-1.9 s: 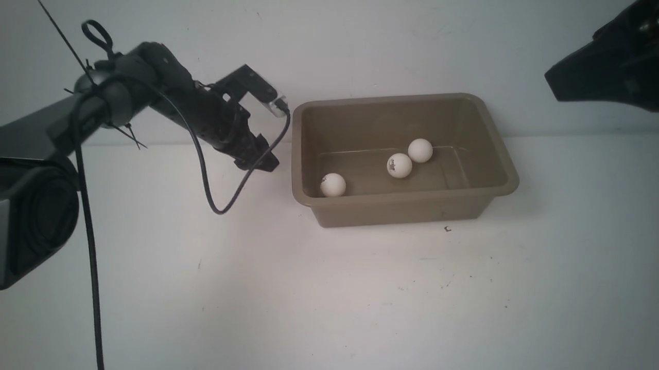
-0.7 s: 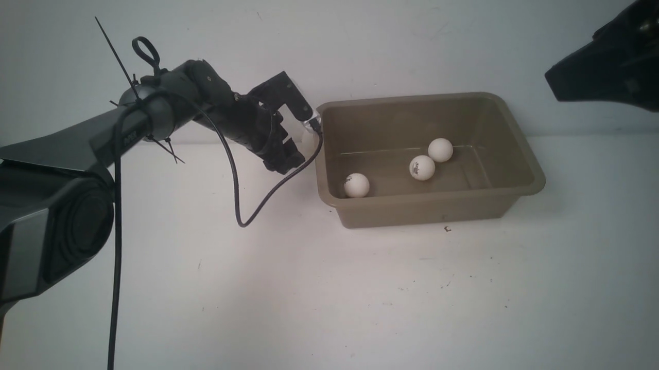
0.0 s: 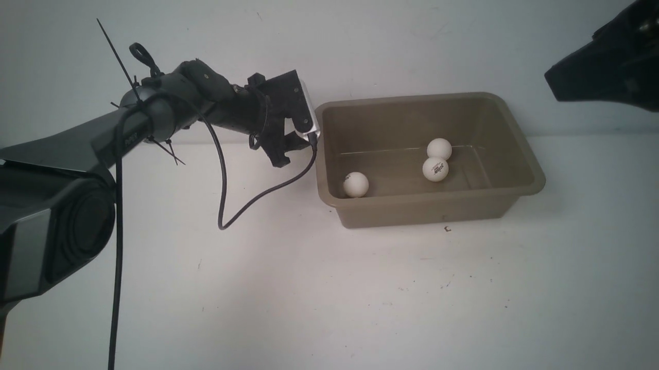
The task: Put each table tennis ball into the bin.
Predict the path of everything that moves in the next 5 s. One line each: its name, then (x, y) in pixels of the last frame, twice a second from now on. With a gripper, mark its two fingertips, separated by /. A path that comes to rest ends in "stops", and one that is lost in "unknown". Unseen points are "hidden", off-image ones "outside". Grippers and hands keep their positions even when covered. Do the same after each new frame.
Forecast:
tan plastic bin: (428, 159) (428, 159) (428, 159) (428, 159) (429, 159) (431, 159) (438, 160) (449, 160) (457, 157) stops
white table tennis ball: (355, 184) (356, 184) (356, 184) (356, 184) (357, 185) (358, 185) (365, 185) (375, 186) (382, 180) stops
white table tennis ball: (436, 169) (433, 168) (432, 168) (432, 168) (432, 169) (433, 169) (438, 168) (446, 166) (447, 163) stops
white table tennis ball: (439, 150) (436, 150) (438, 150) (440, 150) (439, 150) (440, 150) (446, 150) (453, 151) (462, 149) (467, 149) (468, 148)
robot's left gripper: (297, 117)/(306, 144) (300, 125)/(310, 151) (304, 120)/(314, 146) (306, 124)/(316, 149) (313, 132)/(322, 153) (322, 141)/(322, 141) (326, 137)/(332, 153) (333, 130)/(342, 155) (335, 131)/(346, 152) (329, 123)/(337, 140) (321, 116)/(328, 136)

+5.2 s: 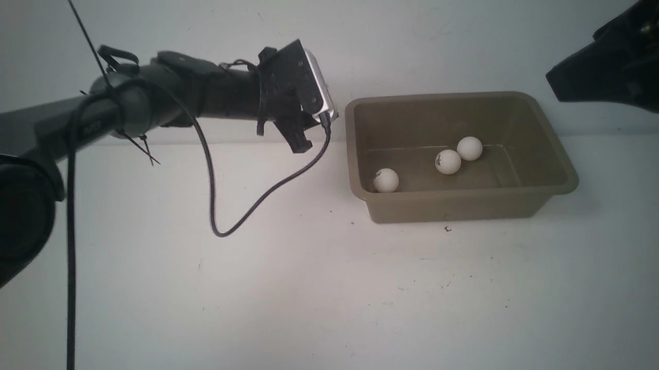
white table tennis ball: (448, 161) (448, 161) (447, 155) (447, 149) (452, 147) stops
white table tennis ball: hidden (395, 127) (447, 150) (499, 173) (510, 176) (507, 170) (502, 163) stops
white table tennis ball: hidden hidden hidden (404, 201) (426, 199) (432, 199) (424, 199) (420, 199) (417, 199) (426, 199) (423, 199)
robot's left gripper: (328, 94)/(336, 116) (398, 116)/(403, 140) (404, 141)/(409, 166) (393, 79)/(417, 113) outside outside outside outside outside outside outside
robot's right gripper: (559, 83)/(598, 50) (559, 83)/(598, 50) (559, 83)/(598, 50) (572, 79)/(612, 44) outside outside outside outside outside (638, 353)/outside outside/(653, 354)

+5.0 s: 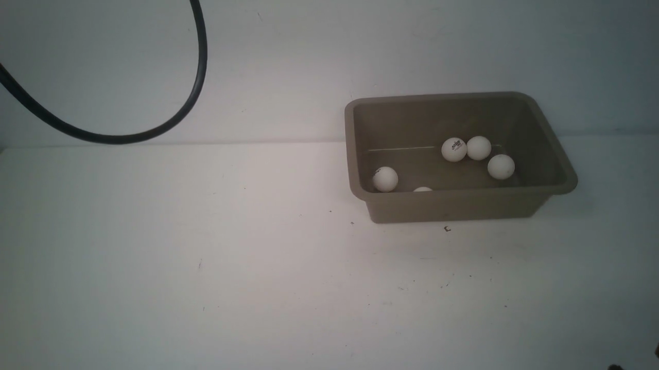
robot's left gripper: outside outside outside outside outside/(178, 11) outside outside/(53, 285) outside/(60, 354) outside outside outside
robot's right gripper: outside/(653, 354) outside outside stops

